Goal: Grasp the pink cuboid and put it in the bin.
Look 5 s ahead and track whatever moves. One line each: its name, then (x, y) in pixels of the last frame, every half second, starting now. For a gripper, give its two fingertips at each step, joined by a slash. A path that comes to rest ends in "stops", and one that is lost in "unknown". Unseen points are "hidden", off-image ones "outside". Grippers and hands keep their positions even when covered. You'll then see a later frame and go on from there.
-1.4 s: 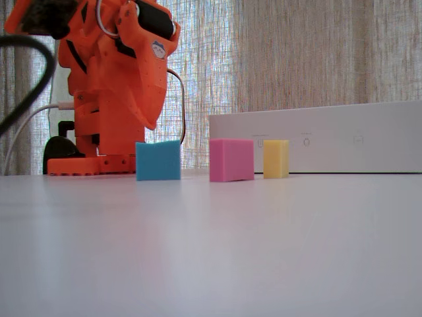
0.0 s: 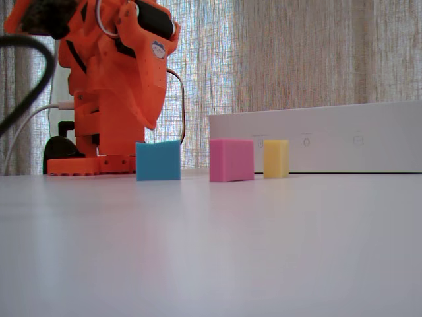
pink cuboid: (231, 160) (231, 160) (231, 160) (231, 160) (231, 160) (228, 160) (227, 160) hidden (291, 101) hidden hidden
orange gripper: (150, 127)/(153, 129) (177, 109)/(200, 99) (204, 90)/(246, 68) (214, 109)/(266, 89) (211, 147)/(256, 142) (213, 158)/(243, 160) (215, 160)/(235, 166) outside (280, 109)/(303, 104) (330, 52)/(338, 41) outside

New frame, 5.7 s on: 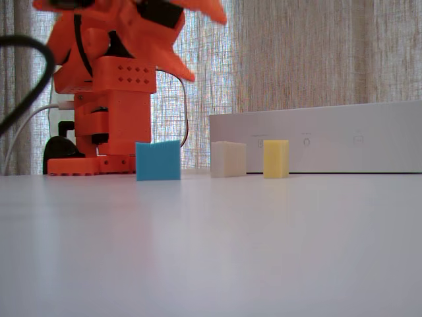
orange gripper: (193, 80)/(224, 22) (178, 123)/(181, 124) stops

